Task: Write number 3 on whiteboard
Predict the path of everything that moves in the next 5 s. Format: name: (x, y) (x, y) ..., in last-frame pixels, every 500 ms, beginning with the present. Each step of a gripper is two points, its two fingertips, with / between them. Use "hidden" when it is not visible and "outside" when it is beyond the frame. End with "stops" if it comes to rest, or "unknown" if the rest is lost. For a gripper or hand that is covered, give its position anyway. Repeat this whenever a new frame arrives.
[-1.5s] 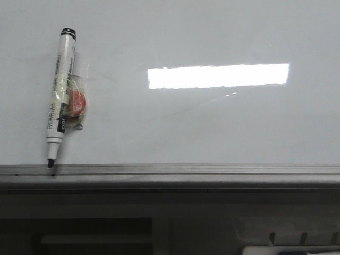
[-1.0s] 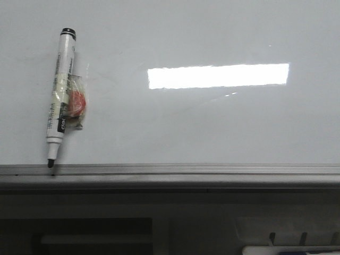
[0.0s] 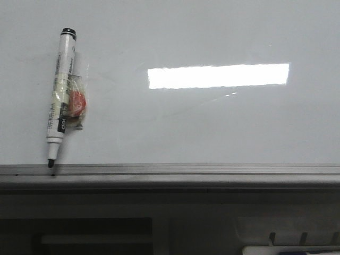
white marker with taped red magnet: (63, 96) (63, 96) (63, 96) (63, 96) (63, 96) (63, 96) (63, 96) (64, 96) (72, 96) (66, 62) (75, 63)
left gripper: outside outside outside outside outside outside (43, 92)/(12, 99) (86, 114)/(60, 110) (83, 125)/(65, 106) (75, 99)/(65, 90) (73, 110)/(64, 88)

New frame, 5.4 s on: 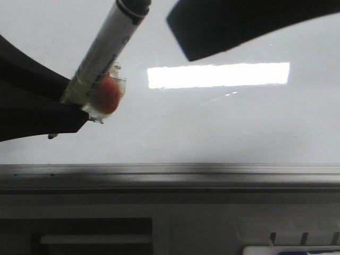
white marker with taped red magnet: (96, 71) (96, 71) (93, 73) (117, 43) (140, 12) (160, 0) (185, 17) (208, 42) (151, 66) (98, 60) (63, 58)
left gripper: (83, 122)/(74, 95) (83, 122)/(74, 95) (82, 125)/(73, 96) (58, 92)/(43, 69) (34, 60)/(12, 43) (24, 46)/(0, 31) (24, 46)/(0, 31) (24, 46)/(0, 31) (24, 50)/(1, 33) (45, 74)/(28, 40) (64, 110)/(43, 69)
right gripper: (178, 40)/(210, 40) (57, 70)/(117, 47) (80, 67)/(104, 62) (113, 39)/(133, 36) (146, 11)/(162, 10) (168, 0)/(182, 0) (185, 3)/(200, 1) (205, 23)/(220, 19) (141, 49)/(160, 45) (84, 42)/(108, 38) (44, 35)/(73, 33)

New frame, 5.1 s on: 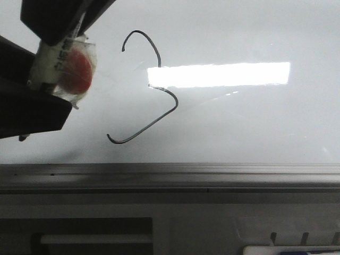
white marker with taped red magnet: (57, 58) (54, 69) (52, 80) (50, 89) stops
left gripper: (67, 117)/(46, 75) (67, 118)/(47, 79) (68, 120)/(48, 82) (69, 121)/(48, 82) (70, 105)/(35, 83) (70, 83)/(23, 99) outside outside outside outside outside

